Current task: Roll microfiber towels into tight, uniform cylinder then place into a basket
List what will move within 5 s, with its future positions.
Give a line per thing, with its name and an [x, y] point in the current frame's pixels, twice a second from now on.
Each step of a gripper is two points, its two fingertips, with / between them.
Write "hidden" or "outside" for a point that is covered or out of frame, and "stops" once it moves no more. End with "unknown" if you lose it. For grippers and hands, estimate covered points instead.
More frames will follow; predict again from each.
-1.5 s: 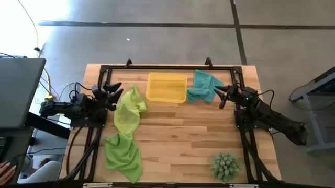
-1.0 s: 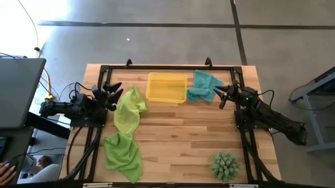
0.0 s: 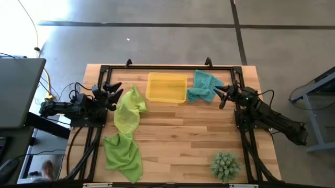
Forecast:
robot's left gripper: [122, 83]/[124, 89] [122, 83]/[124, 89] [122, 83]/[124, 89] [122, 83]/[124, 89] [122, 83]/[124, 89] [122, 83]/[124, 89] [119, 79]/[122, 84] [118, 79]/[121, 83] [115, 79]/[114, 85] [118, 79]/[118, 85] [135, 80]/[138, 87]
robot's right gripper: [213, 89]/[214, 87] [213, 89]/[214, 87] [213, 89]/[214, 87] [213, 89]/[214, 87] [213, 89]/[214, 87] [213, 89]/[214, 87] [213, 89]/[214, 87] [213, 89]/[214, 87] [213, 88]/[215, 85] [215, 83]/[217, 81] [218, 80]/[220, 78]

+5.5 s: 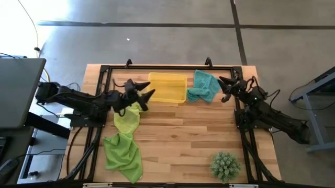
teal microfiber towel: [204, 87] [204, 87] [204, 87] [203, 87] [196, 107] [196, 115] [196, 115] [197, 114] [197, 114] [197, 114] [192, 117]
robot's left gripper: [152, 83]/[156, 90] [166, 84]/[171, 92] [170, 84]/[175, 91] [170, 83]/[175, 91] [170, 84]/[175, 91] [170, 85]/[175, 92] [174, 94]/[177, 102] [174, 93]/[177, 101] [174, 99]/[177, 107] [173, 114]/[175, 122] [173, 114]/[175, 122]
robot's right gripper: [216, 79]/[218, 77] [206, 80]/[207, 78] [205, 86]/[207, 84] [203, 94]/[205, 93] [200, 117]/[200, 115] [199, 126]/[198, 124] [195, 112]/[195, 110] [197, 112]/[197, 109] [192, 109]/[192, 106] [201, 109]/[201, 106] [195, 117]/[196, 114]

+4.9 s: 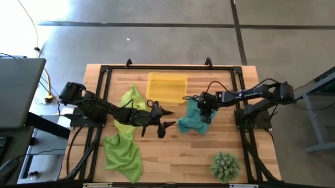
teal microfiber towel: [196, 116] [179, 120] [173, 121] [170, 121] [168, 121] [166, 121] [167, 119] [172, 115] [181, 110] [176, 115] [176, 108]
robot's left gripper: [173, 114]/[176, 122] [173, 113]/[175, 122] [168, 116]/[171, 124] [166, 124]/[168, 132] [165, 128]/[167, 136] [170, 131]/[172, 139] [171, 125]/[173, 134] [175, 115]/[177, 125] [174, 121]/[176, 130] [177, 122]/[179, 132] [177, 122]/[179, 132]
robot's right gripper: [199, 116]/[199, 113] [180, 119]/[181, 117] [174, 117]/[174, 115] [184, 125]/[183, 123] [185, 125]/[185, 123] [184, 126]/[184, 125] [182, 116]/[182, 116] [181, 104]/[181, 104] [181, 103]/[181, 103] [181, 95]/[181, 95] [180, 94]/[180, 94]

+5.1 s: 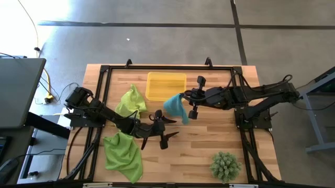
teal microfiber towel: [176, 107] [174, 110] [174, 110] [175, 111] [178, 120] [177, 115] [179, 98] [177, 113] [175, 108] [173, 105] [176, 124]
robot's left gripper: [177, 122]/[179, 132] [179, 122]/[180, 131] [177, 126]/[178, 131] [175, 128]/[175, 128] [166, 120]/[166, 120] [160, 116]/[160, 116] [158, 91]/[158, 91] [161, 127]/[161, 127] [154, 104]/[154, 104] [155, 104]/[155, 104] [155, 145]/[155, 145]
robot's right gripper: [179, 94]/[179, 94] [179, 94]/[179, 94] [179, 94]/[179, 94] [183, 96]/[183, 96] [195, 111]/[195, 111] [199, 115]/[199, 115] [199, 87]/[199, 87] [197, 108]/[197, 108] [196, 94]/[196, 94] [195, 98]/[195, 98] [197, 137]/[197, 137]

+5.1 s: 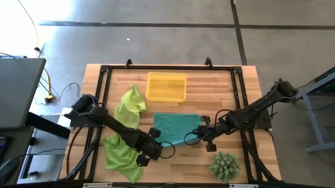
robot's left gripper: [155, 148]/[155, 148] [158, 135]/[158, 135] [159, 128]/[159, 128] [160, 121]/[160, 121] [160, 118]/[160, 118] [160, 119]/[160, 119] [160, 119]/[160, 119] [159, 115]/[159, 119] [160, 128]/[160, 131] [160, 132]/[161, 135] [166, 137]/[166, 140]
robot's right gripper: [196, 138]/[196, 138] [196, 131]/[196, 131] [195, 123]/[195, 123] [197, 120]/[197, 120] [197, 118]/[197, 118] [198, 116]/[198, 112] [198, 120]/[198, 116] [198, 123]/[199, 119] [196, 126]/[197, 123] [196, 122]/[197, 118] [195, 113]/[196, 110]

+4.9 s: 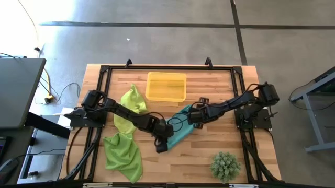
robot's left gripper: [167, 139]/[168, 142] [160, 129]/[160, 132] [160, 136]/[161, 139] [165, 140]/[164, 143] [160, 129]/[158, 132] [155, 128]/[154, 130] [158, 136]/[156, 139] [163, 138]/[160, 142] [168, 139]/[164, 143] [169, 142]/[166, 146] [168, 145]/[165, 150]
robot's right gripper: [196, 112]/[196, 109] [196, 124]/[198, 121] [196, 119]/[197, 115] [197, 113]/[198, 109] [195, 125]/[197, 121] [196, 129]/[197, 126] [184, 141]/[185, 137] [186, 152]/[186, 147] [188, 156]/[188, 151] [188, 154]/[187, 149] [188, 152]/[187, 148]

